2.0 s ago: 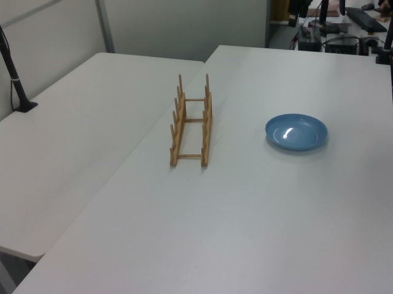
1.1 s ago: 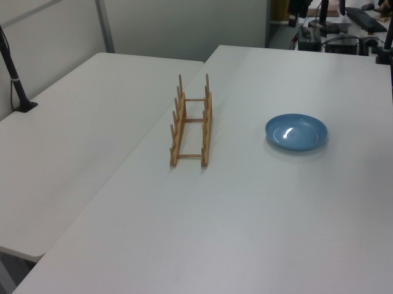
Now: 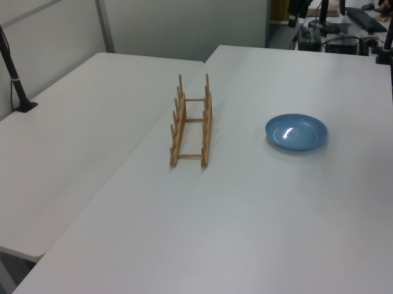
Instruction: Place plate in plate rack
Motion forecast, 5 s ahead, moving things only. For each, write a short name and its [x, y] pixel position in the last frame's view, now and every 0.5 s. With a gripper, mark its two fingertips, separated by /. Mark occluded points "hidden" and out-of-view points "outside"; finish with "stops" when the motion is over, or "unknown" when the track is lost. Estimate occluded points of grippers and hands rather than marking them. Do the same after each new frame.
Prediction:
gripper: [302, 18]/[292, 27] [302, 18]/[292, 27] [302, 19]/[292, 27] [302, 18]/[292, 27] [306, 18]/[303, 31] [304, 36]/[306, 51] [309, 57]/[310, 66] [315, 77]/[315, 81] [312, 97]/[310, 100] [308, 108]/[303, 112] [301, 116]/[300, 116]

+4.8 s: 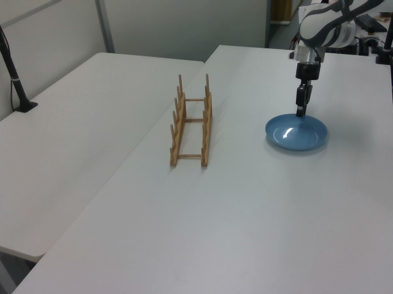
blue plate: [297, 132] [296, 134] [296, 134] [296, 134] [295, 135] [287, 130] [266, 90] [252, 45] [233, 36] [213, 36] [197, 50]
gripper: [303, 115]/[300, 117] [300, 115]/[300, 115] [301, 115]/[299, 116] [302, 117]/[299, 119] [299, 122]/[298, 123] [293, 117]/[293, 117] [274, 80]/[274, 80] [257, 25]/[257, 26] [239, 6]/[239, 7] [218, 11]/[218, 11] [207, 24]/[206, 25]

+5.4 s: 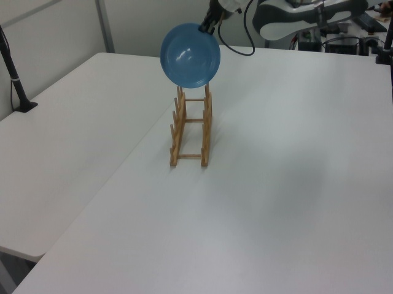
blue plate: [190, 56] [185, 55] [184, 56] [184, 66] [186, 73] [189, 73] [189, 76] [188, 83] [188, 85] [188, 90] [185, 93]
gripper: [202, 29]/[201, 30] [199, 29]/[199, 30] [200, 31]/[200, 32] [200, 42]/[200, 43] [202, 48]/[201, 49] [204, 48]/[204, 49] [211, 44]/[205, 55] [216, 39]/[202, 60] [215, 40]/[201, 61] [223, 52]/[203, 67] [229, 64]/[208, 76]

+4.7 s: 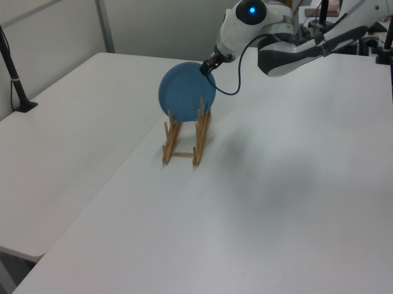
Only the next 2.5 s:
blue plate: [187, 92] [184, 93] [181, 97] stops
gripper: [227, 60]/[206, 73] [229, 65]/[208, 76] [232, 55]/[209, 63] [246, 51]/[224, 59] [262, 49]/[246, 61] [291, 27]/[282, 40]

